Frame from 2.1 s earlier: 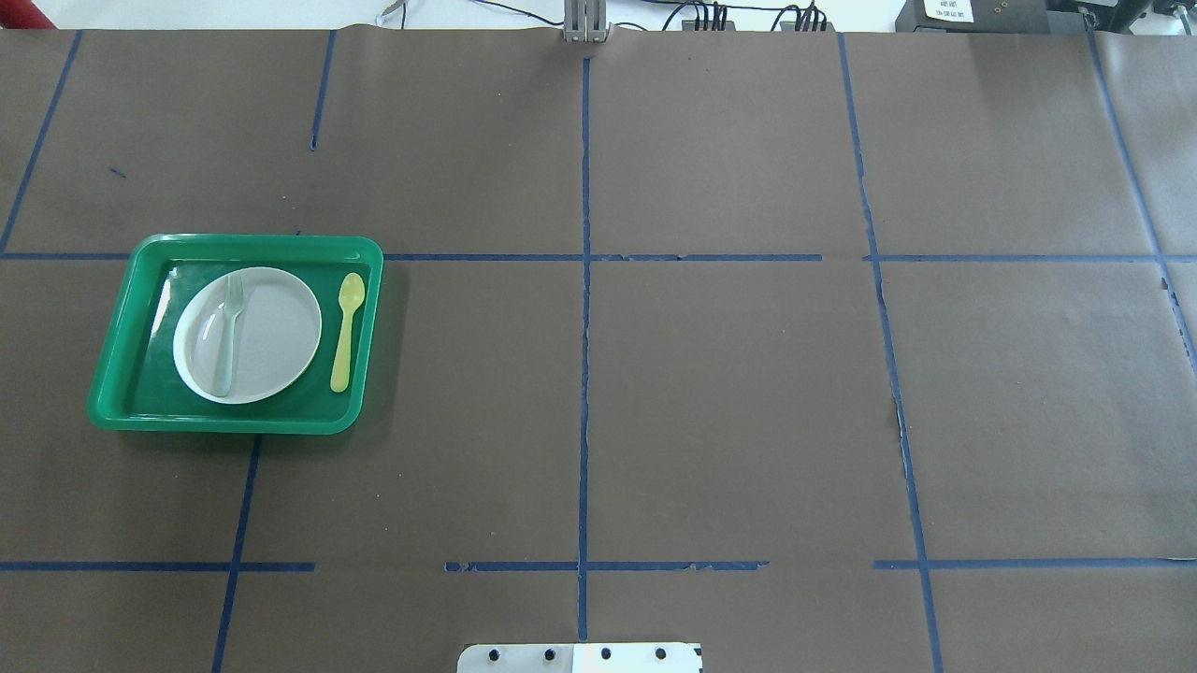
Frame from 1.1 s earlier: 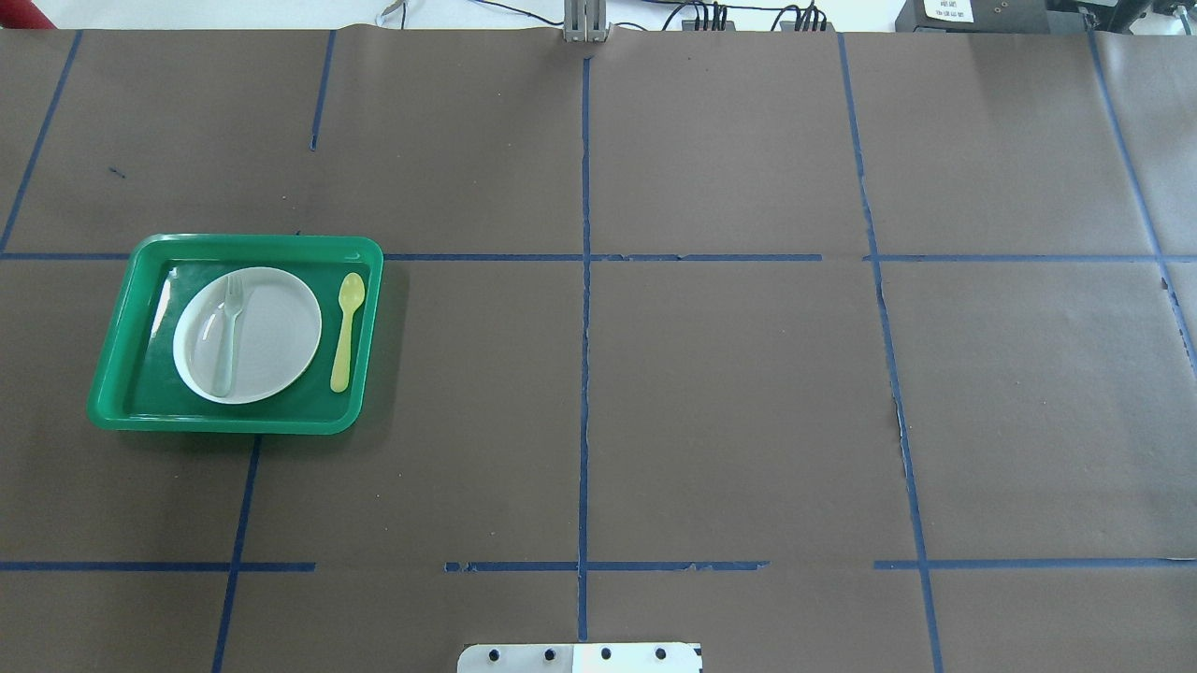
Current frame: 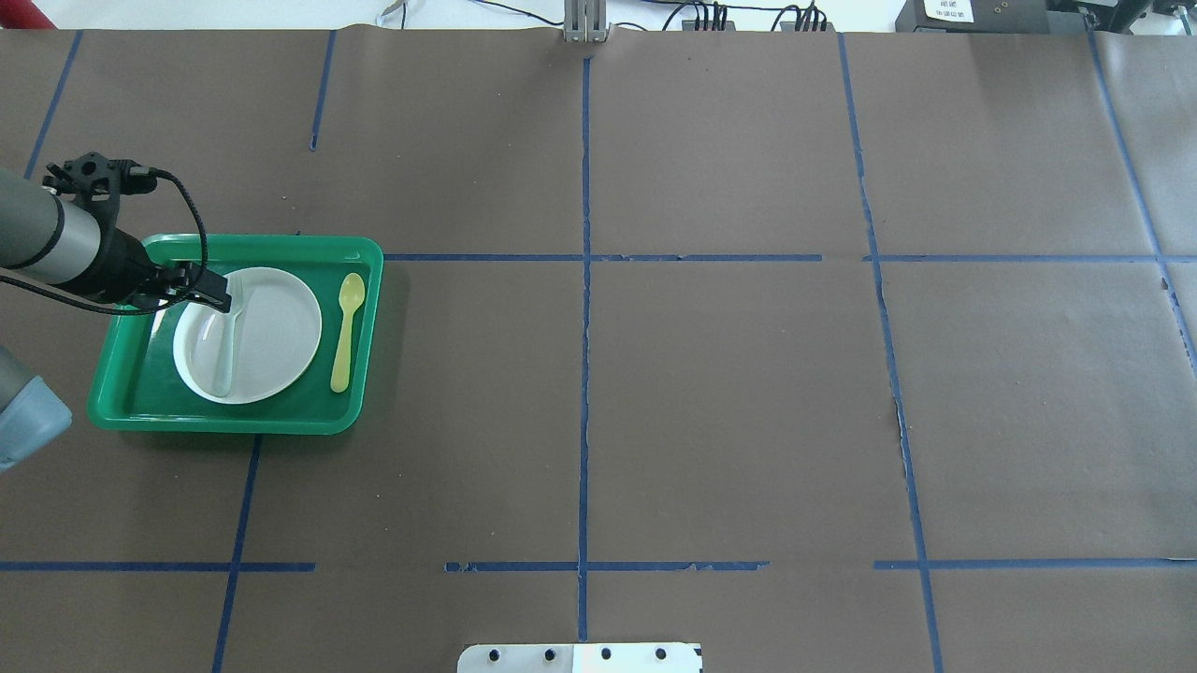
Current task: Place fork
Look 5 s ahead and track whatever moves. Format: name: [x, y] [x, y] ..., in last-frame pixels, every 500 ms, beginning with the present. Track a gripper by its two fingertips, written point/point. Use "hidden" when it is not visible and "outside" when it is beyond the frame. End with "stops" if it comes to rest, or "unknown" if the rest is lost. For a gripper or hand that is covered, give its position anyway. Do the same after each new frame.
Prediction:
pale green plastic fork: [230, 335] [230, 335] [230, 335] [230, 335] [230, 335] [230, 335] [230, 335] [228, 335] [212, 338] [171, 324] [137, 313]
robot's left gripper: [158, 305]/[226, 307] [191, 313]/[253, 313] [193, 320]/[247, 320] [197, 323]/[243, 323] [201, 328]/[244, 328] [206, 332]/[244, 332] [220, 334]/[235, 334] [224, 335]/[234, 335] [209, 334]/[220, 335] [165, 320]/[175, 321] [131, 312]/[142, 313]

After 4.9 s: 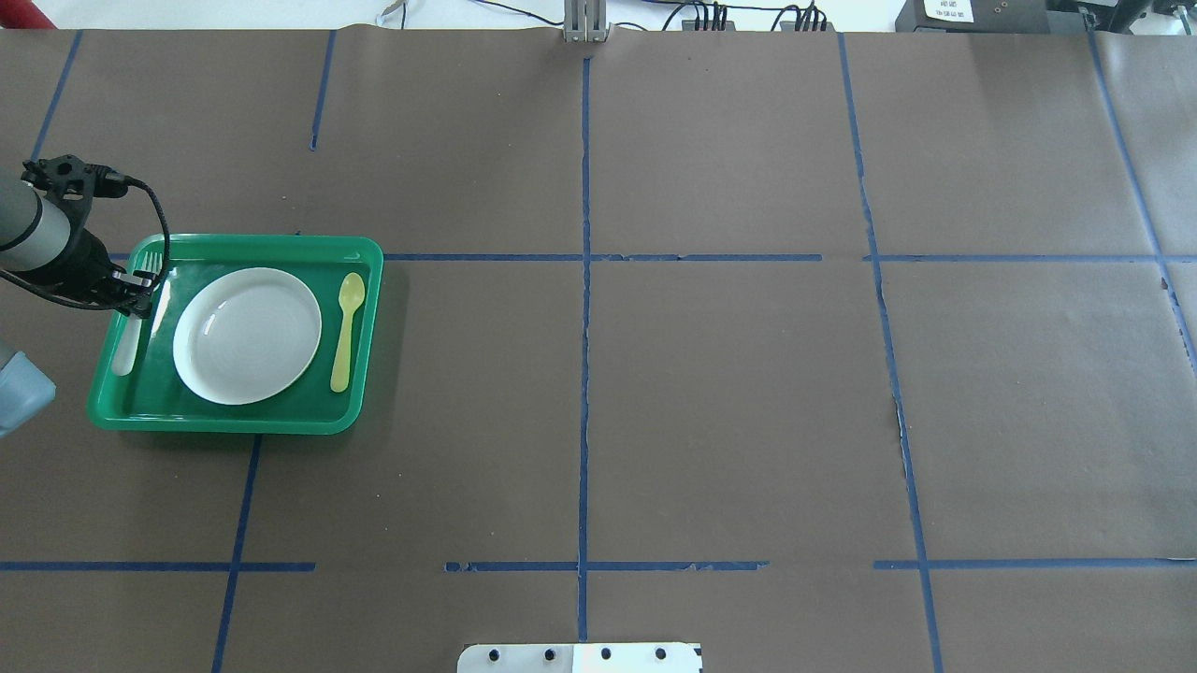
robot's left gripper: [133, 311]/[144, 312] [136, 316]/[147, 316] [140, 315]/[151, 315] [143, 314]/[154, 314] [132, 309]/[172, 311] [114, 293]/[156, 295] outside/[4, 268] outside outside outside outside

